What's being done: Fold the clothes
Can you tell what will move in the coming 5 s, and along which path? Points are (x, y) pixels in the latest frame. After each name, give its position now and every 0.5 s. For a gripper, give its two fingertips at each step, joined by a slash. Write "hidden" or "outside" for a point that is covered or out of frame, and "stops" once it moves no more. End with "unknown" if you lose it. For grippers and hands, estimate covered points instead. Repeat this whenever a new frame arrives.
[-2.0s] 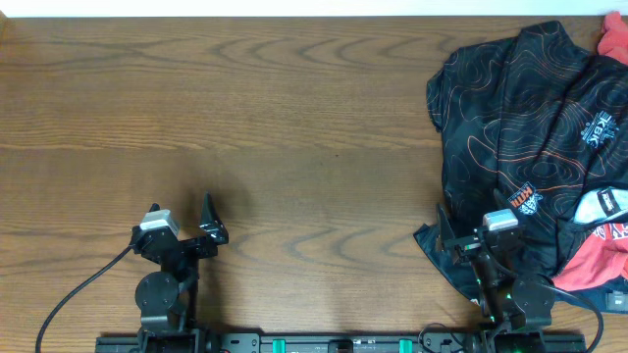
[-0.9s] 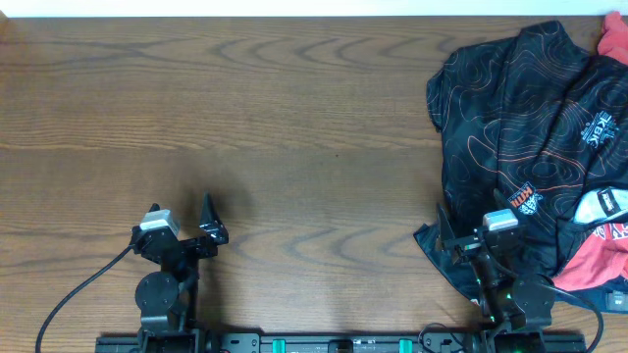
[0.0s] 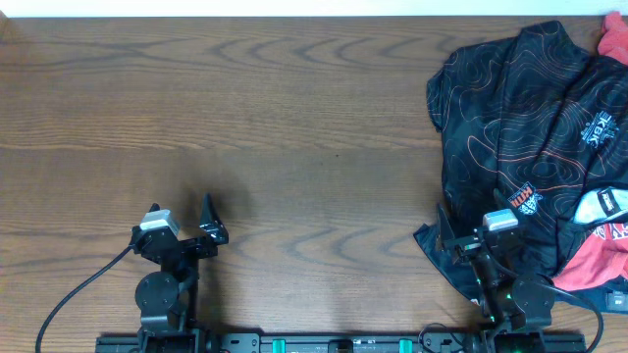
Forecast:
black patterned cycling jersey: (534, 155) (534, 155) (534, 155) (534, 155) (534, 155) (534, 155) (534, 155) (531, 152) (508, 144) (467, 149) (424, 165)
robot's left gripper: (161, 205)/(208, 195) (161, 205)/(209, 195) (167, 205)/(214, 196) (168, 205)/(216, 193) (165, 219)/(215, 203) (165, 219)/(215, 203) (165, 219)/(215, 203) (165, 219)/(215, 203) (165, 219)/(215, 203) (165, 219)/(215, 203) (187, 217)/(230, 196)
robot's right gripper: (439, 204)/(492, 191) (439, 204)/(492, 191) (439, 204)/(491, 193) (450, 194)/(504, 187) (443, 201)/(494, 199) (443, 228)/(491, 236) (440, 230)/(469, 236) (444, 236)/(444, 236) (381, 198)/(381, 198) (285, 197)/(299, 185) (370, 175)/(418, 165)

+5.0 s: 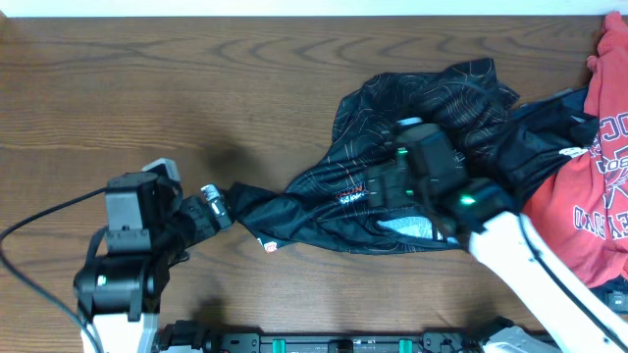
black patterned cycling jersey: (424, 165) (424, 165) (422, 163) (406, 152) (394, 147) (382, 145) (351, 139) (303, 139) (289, 139) (276, 144) (257, 148)
robot's left gripper: (187, 217)/(230, 196) (239, 243)/(273, 214) (283, 225)/(286, 223) (163, 110)/(172, 104) (209, 157)/(241, 137) (249, 176)/(278, 159) (238, 130)/(239, 130) (188, 149)/(224, 120) (220, 205)/(251, 187) (223, 211)/(224, 210) (140, 211)/(162, 185)
robot's right gripper: (370, 175)/(418, 165) (415, 169)/(466, 170) (417, 176)/(468, 177) (418, 181)/(469, 183) (418, 182)/(469, 183) (419, 184)/(470, 185) (419, 185)/(470, 186) (419, 185)/(470, 186) (420, 186)/(471, 187) (420, 187)/(471, 188) (415, 191)/(465, 192)

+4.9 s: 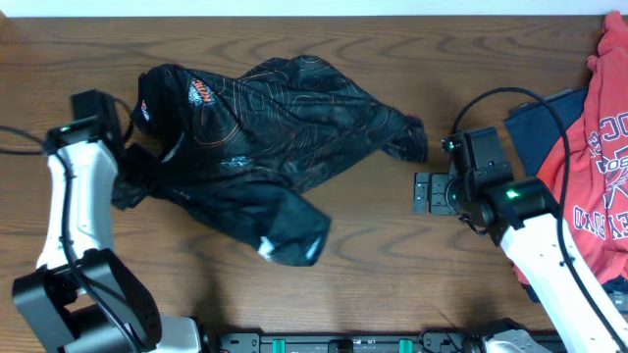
black patterned cycling jersey: (257, 148) (256, 149) (256, 149) (252, 148) (248, 147) (245, 148) (243, 150) (242, 151) (242, 152) (244, 154) (248, 156)
robot's left gripper: (146, 196)/(153, 188) (184, 235)/(222, 204) (231, 243)/(267, 216) (254, 222)/(255, 222) (211, 226)/(212, 226) (171, 220)/(171, 220) (147, 211)/(148, 210) (147, 212)/(148, 211) (147, 212)/(148, 211) (151, 212)/(151, 211) (153, 215)/(154, 214)
robot's right gripper: (417, 189)/(468, 190) (413, 192)/(462, 193) (413, 192)/(462, 193) (413, 193)/(462, 194) (391, 191)/(435, 192) (351, 186)/(385, 192) (346, 196)/(381, 201) (338, 211)/(371, 202) (351, 210)/(351, 210) (418, 155)/(418, 155) (424, 201)/(424, 201)

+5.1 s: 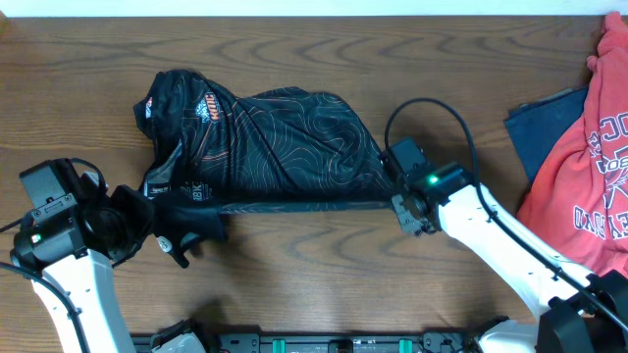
black patterned cycling jersey: (248, 157) (247, 159) (249, 163) (249, 163) (249, 163) (249, 163) (260, 154) (283, 140) (306, 158) (296, 137) (305, 50)
robot's left gripper: (154, 215)/(154, 214) (153, 215)/(154, 214) (152, 216)/(153, 215) (152, 216)/(152, 215) (152, 216)/(153, 215) (152, 216)/(152, 215) (151, 199)/(152, 198) (125, 128)/(126, 128) (89, 94)/(91, 94) (136, 33)/(137, 33) outside
robot's right gripper: (425, 211)/(425, 211) (403, 208)/(417, 204) (392, 224)/(416, 216) (374, 235)/(398, 223) (373, 228)/(396, 218) (388, 225)/(388, 225) (433, 173)/(433, 173) (496, 108)/(496, 108) (585, 68)/(585, 68) (511, 41)/(511, 41) outside

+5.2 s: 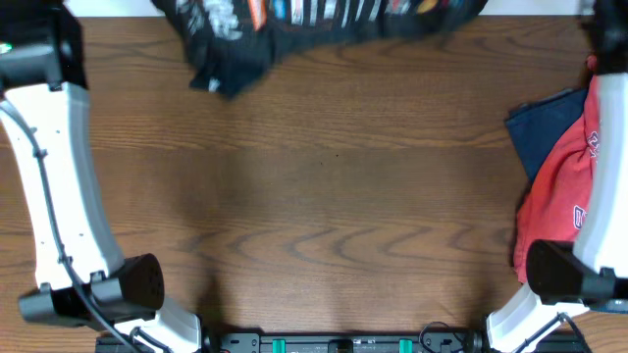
black patterned cycling jersey: (309, 15) (329, 51) (346, 109) (348, 141) (343, 132) (341, 125) (341, 122) (341, 122) (341, 122) (346, 124) (355, 131)
robot's left gripper: outside (195, 71)/(196, 70) (230, 189)/(231, 189) (225, 237)/(226, 236) (221, 168)/(222, 167) (226, 139)/(227, 139) (222, 123)/(225, 121) (215, 144)/(239, 127) (194, 175)/(224, 157) (197, 183)/(227, 166) (199, 203)/(211, 197)
robot's right gripper: outside (570, 71)/(570, 71) (529, 189)/(529, 189) (507, 238)/(507, 238) (497, 174)/(497, 174) (497, 144)/(497, 144) (494, 134)/(494, 134) (483, 130)/(516, 144) (478, 173)/(511, 187) (485, 184)/(494, 187) (493, 199)/(499, 201)

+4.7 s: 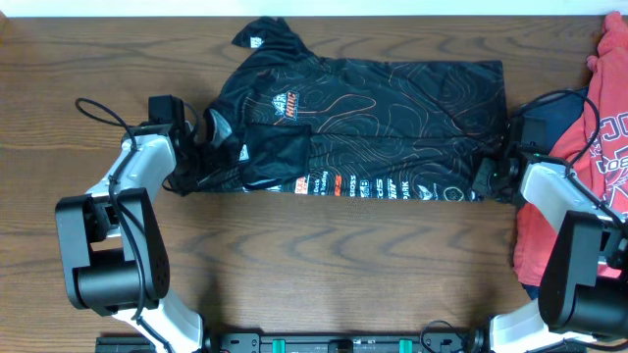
black patterned cycling jersey: (349, 126) (359, 134) (361, 134) (361, 134) (361, 134) (361, 134) (351, 141) (342, 164) (347, 169) stops
robot's left gripper: (202, 184)/(220, 174) (199, 207)/(208, 202) (190, 198)/(216, 182) (204, 202)/(223, 189) (192, 187)/(220, 170) (203, 182)/(208, 179) (185, 206)/(186, 206) (160, 226)/(161, 226) (154, 220)/(169, 206) (185, 120)/(222, 107) (219, 72)/(254, 63)
robot's right gripper: (488, 189)/(491, 190) (495, 201)/(502, 204) (496, 202)/(503, 204) (496, 201)/(504, 205) (496, 201)/(504, 205) (496, 201)/(504, 205) (496, 205)/(506, 209) (492, 231)/(503, 235) (482, 211)/(530, 227) (479, 155)/(525, 173) (475, 157)/(521, 174)

